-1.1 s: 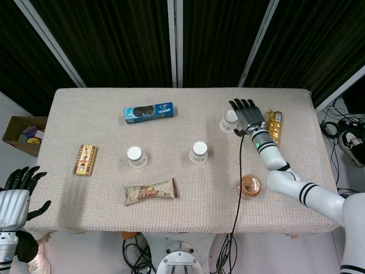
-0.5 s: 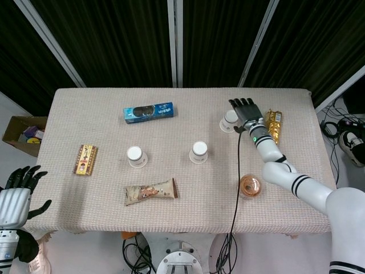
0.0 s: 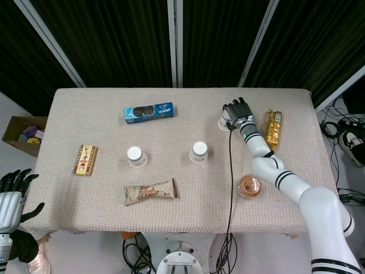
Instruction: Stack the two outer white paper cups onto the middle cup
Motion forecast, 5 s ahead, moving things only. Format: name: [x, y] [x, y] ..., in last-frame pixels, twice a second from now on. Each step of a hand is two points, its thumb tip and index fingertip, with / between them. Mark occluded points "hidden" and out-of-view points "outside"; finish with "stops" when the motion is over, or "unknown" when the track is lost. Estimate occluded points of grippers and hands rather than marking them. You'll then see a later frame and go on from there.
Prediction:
white paper cup: [227, 120] [214, 130] [209, 148] [198, 150] stops
white paper cup: [137, 157] [137, 157] [137, 157] [137, 157] [137, 157] [137, 157] [137, 157] [137, 156] [153, 149] [181, 144] [200, 142]
left robot hand: [43, 203]/[38, 175] [48, 202]/[43, 174] [50, 203]/[46, 174] [49, 203]/[45, 174] [53, 195]/[50, 167] [91, 178]/[97, 150] [126, 167]/[136, 140] [132, 163]/[140, 144] [149, 155]/[154, 138] [177, 149]/[184, 131] [197, 147]/[204, 128]
right robot hand: [227, 123]/[224, 107] [218, 133]/[211, 118] [215, 152]/[204, 138] [205, 152]/[193, 139] [212, 162]/[191, 138] [242, 161]/[231, 128] [278, 170]/[277, 131] [282, 170]/[282, 133] [286, 170]/[289, 133] [291, 171]/[296, 133] [295, 172]/[301, 134]

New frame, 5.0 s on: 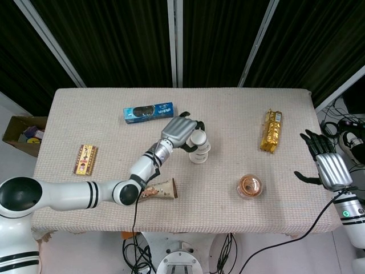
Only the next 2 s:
white paper cup: [200, 142] [199, 146] [198, 151] [197, 154] [198, 155]
left robot hand: [197, 147]/[204, 128] [197, 150]/[205, 132] [195, 155]/[203, 136] [187, 159]/[198, 138] [175, 153]/[186, 125]
right robot hand: [295, 172]/[301, 134] [297, 173]/[304, 135] [298, 174]/[306, 135] stops

